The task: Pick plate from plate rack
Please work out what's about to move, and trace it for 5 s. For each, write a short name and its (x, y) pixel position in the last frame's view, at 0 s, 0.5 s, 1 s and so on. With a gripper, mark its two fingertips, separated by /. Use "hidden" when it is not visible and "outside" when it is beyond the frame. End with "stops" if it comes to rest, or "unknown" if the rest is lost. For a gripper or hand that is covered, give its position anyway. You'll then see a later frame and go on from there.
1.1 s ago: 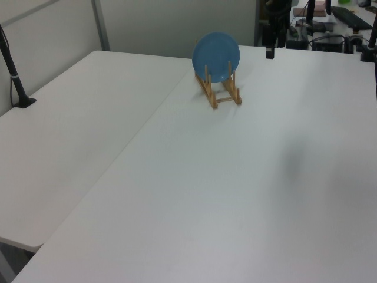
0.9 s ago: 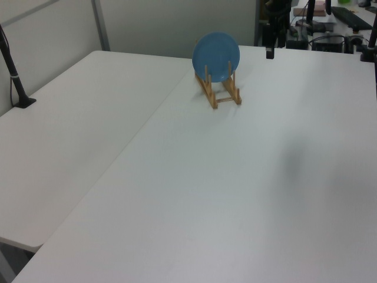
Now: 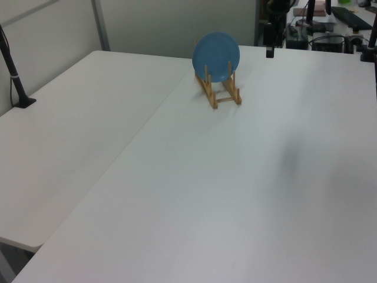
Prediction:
blue plate: (216, 57) (216, 57) (216, 57) (216, 57) (216, 57) (216, 57) (216, 57) (216, 57) (216, 52) (218, 35) (215, 28)
gripper: (278, 47)/(270, 58) (270, 40)/(262, 52) (254, 30)/(246, 43) (244, 28)/(236, 43) (238, 30)/(233, 39) (234, 36)/(231, 41) (233, 36)/(231, 40) (231, 35)/(229, 39) (230, 33)/(229, 34) (234, 12)/(234, 14) (232, 7)/(231, 8)

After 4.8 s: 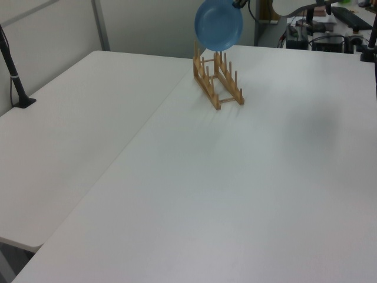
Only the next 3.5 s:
blue plate: (219, 24) (209, 33) (214, 66) (270, 107) (297, 129) (290, 140) stops
gripper: (235, 6)/(234, 7) (227, 16)/(226, 16) (233, 50)/(232, 51) (264, 89)/(264, 89) (276, 115)/(277, 116) (267, 125)/(270, 126) (259, 91)/(267, 100) (278, 47)/(270, 58)

